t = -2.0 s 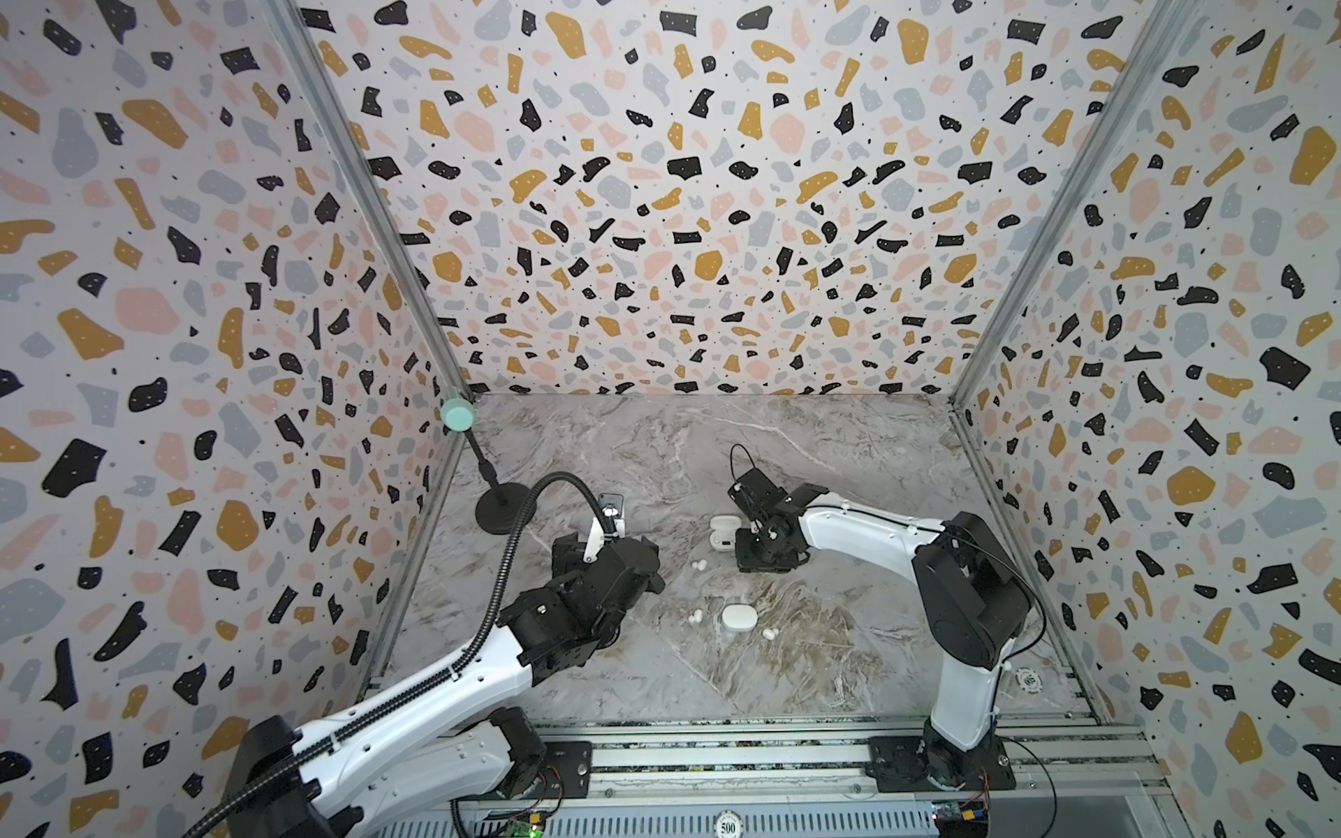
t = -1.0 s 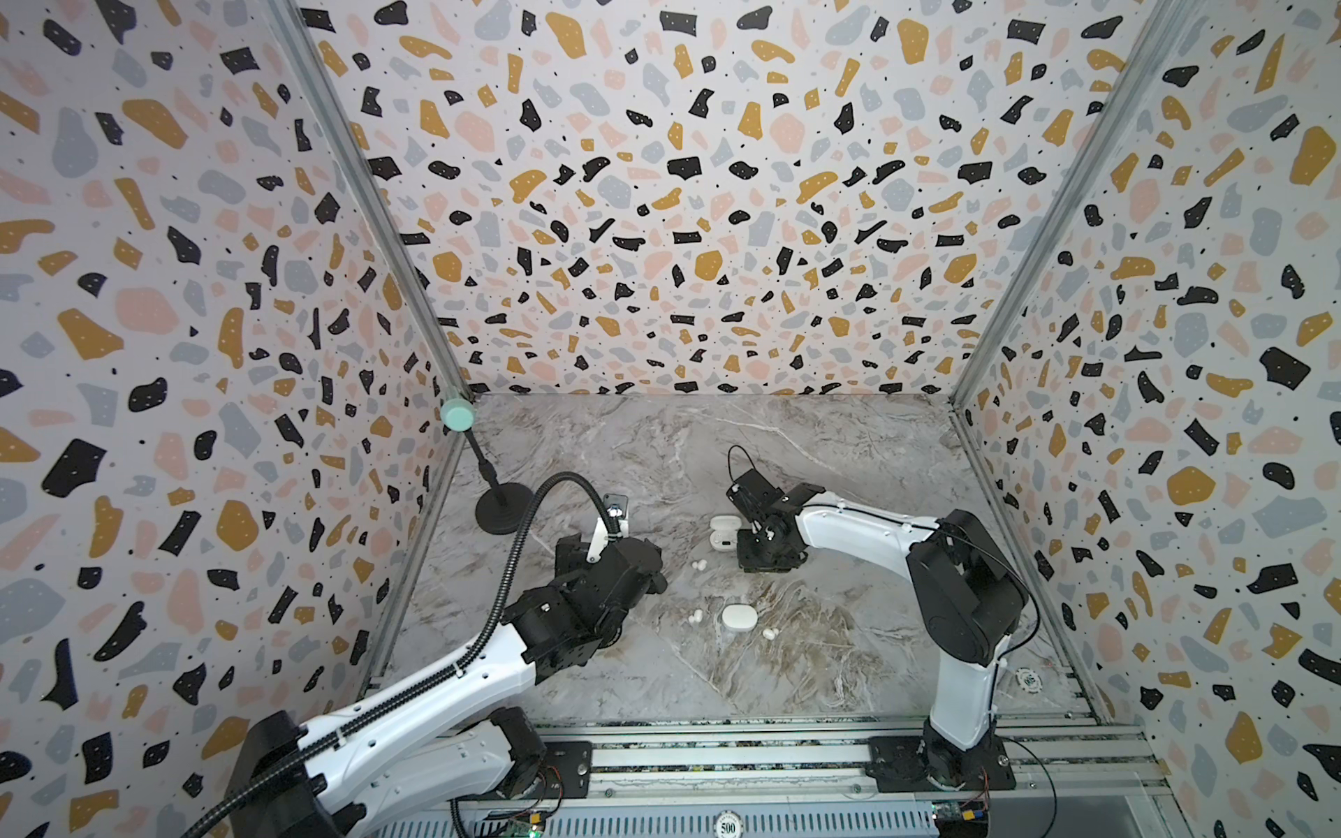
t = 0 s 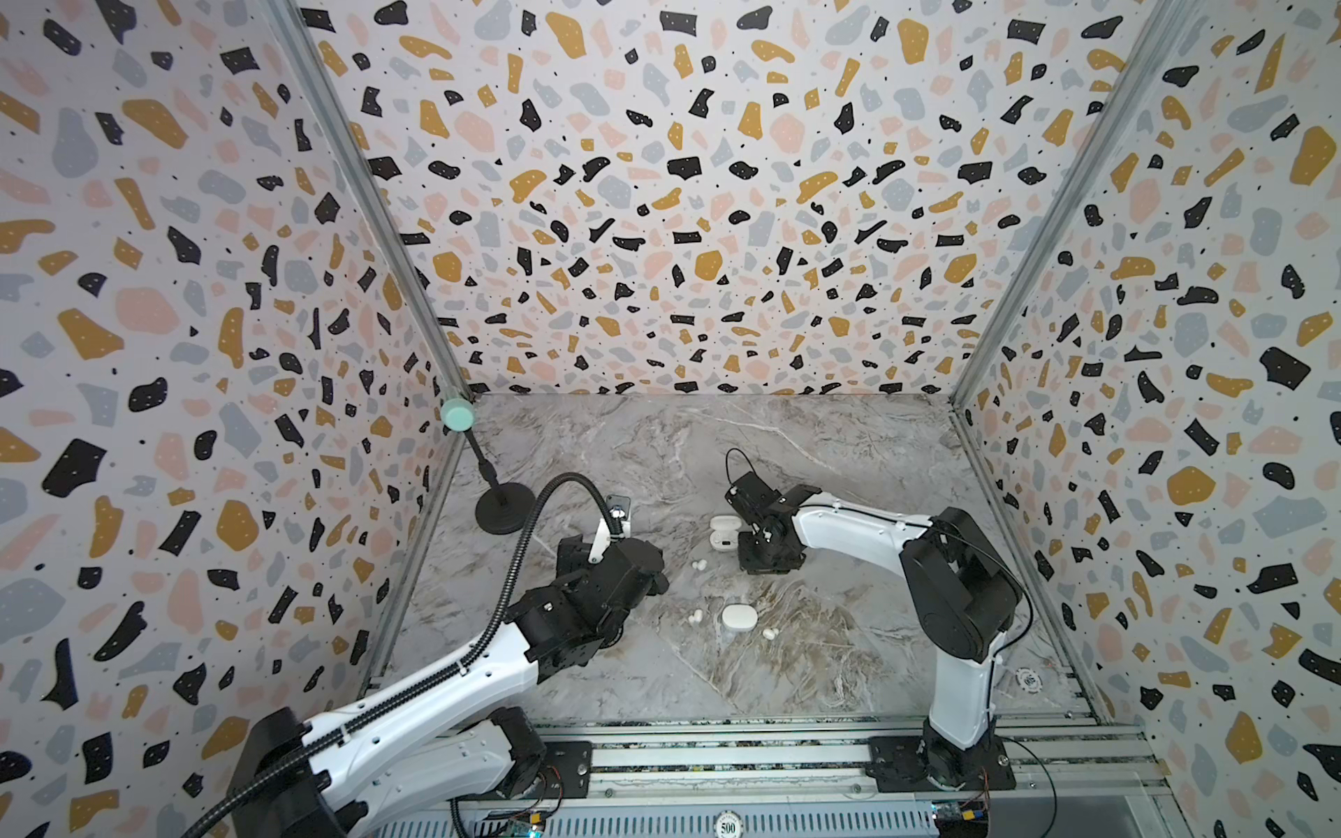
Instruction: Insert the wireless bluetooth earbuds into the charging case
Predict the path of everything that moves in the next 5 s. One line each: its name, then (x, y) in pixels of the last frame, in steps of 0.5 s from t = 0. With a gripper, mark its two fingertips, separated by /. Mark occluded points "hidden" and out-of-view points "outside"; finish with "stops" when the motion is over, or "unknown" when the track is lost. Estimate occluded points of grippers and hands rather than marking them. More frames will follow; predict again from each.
robot's right gripper: (752, 567)/(767, 567) (755, 566)/(768, 566) (759, 565)/(771, 565) (759, 563)/(770, 563) (757, 557)/(769, 557) (759, 555)/(771, 555) (760, 553)/(770, 553) (760, 552)/(769, 552) (750, 537)/(760, 536) (736, 530)/(746, 528) (729, 530)/(739, 527)

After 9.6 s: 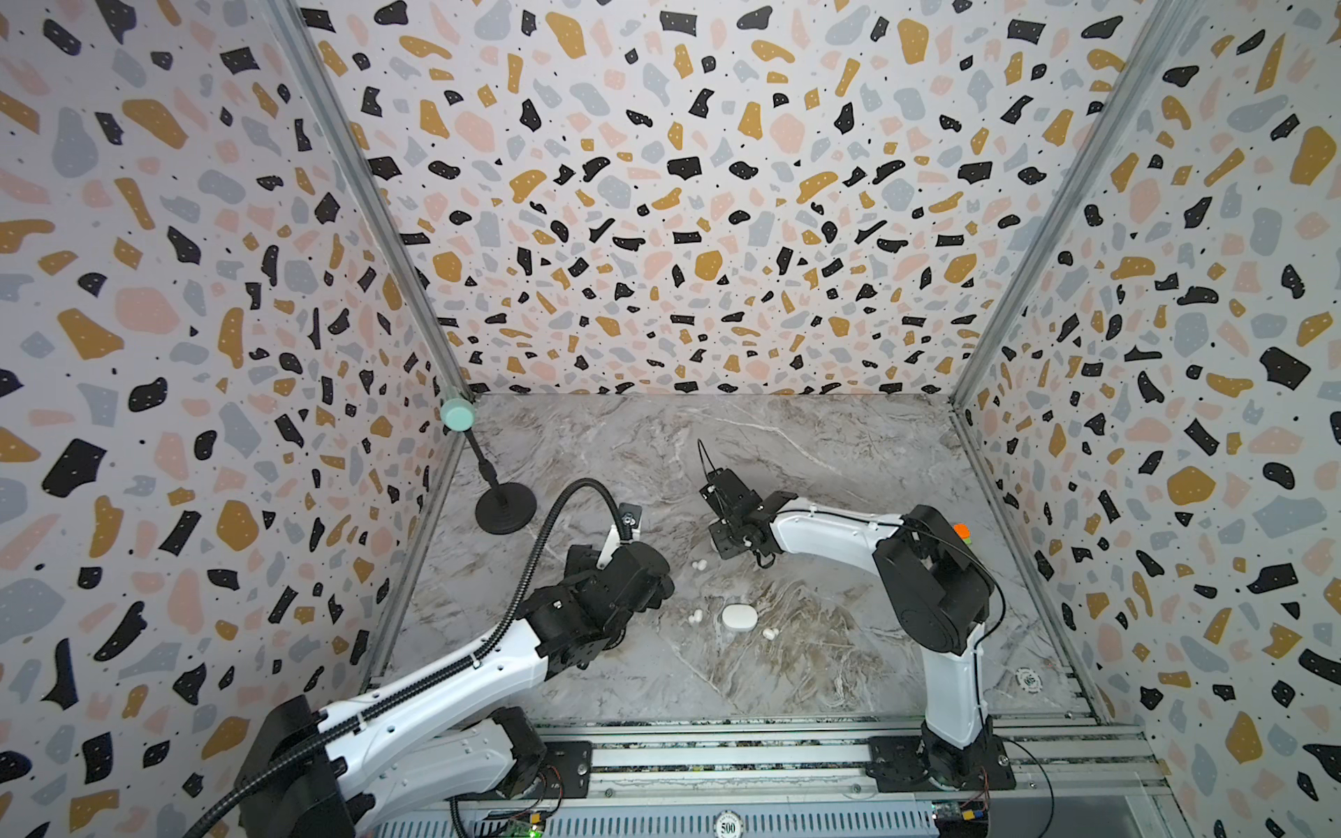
robot's right gripper: (729, 534)/(738, 530) (727, 535)/(739, 530) (728, 539)/(741, 533) (726, 537)/(741, 532) (710, 539)/(762, 538) (703, 567)/(751, 574) (697, 566)/(740, 577) (693, 556)/(727, 568) (695, 558)/(722, 570) (693, 557)/(715, 567) (693, 557)/(710, 565)

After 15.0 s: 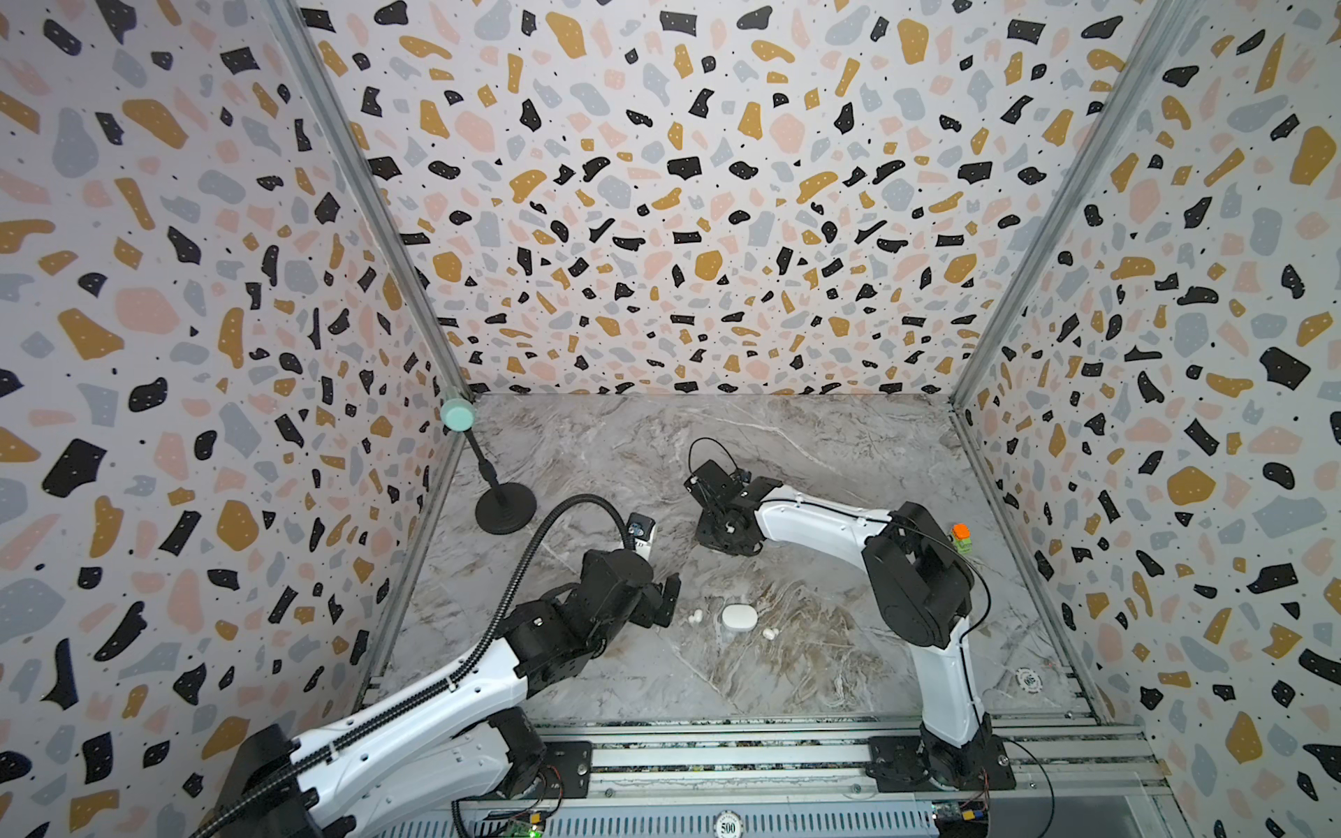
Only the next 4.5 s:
robot's right gripper: (713, 538)/(723, 541) (713, 537)/(724, 541) (711, 536)/(724, 540) (693, 503)/(734, 517) (704, 503)/(748, 505) (719, 498)/(755, 493) (704, 508)/(738, 502) (694, 515)/(726, 507) (691, 519)/(724, 511) (687, 525)/(720, 515)

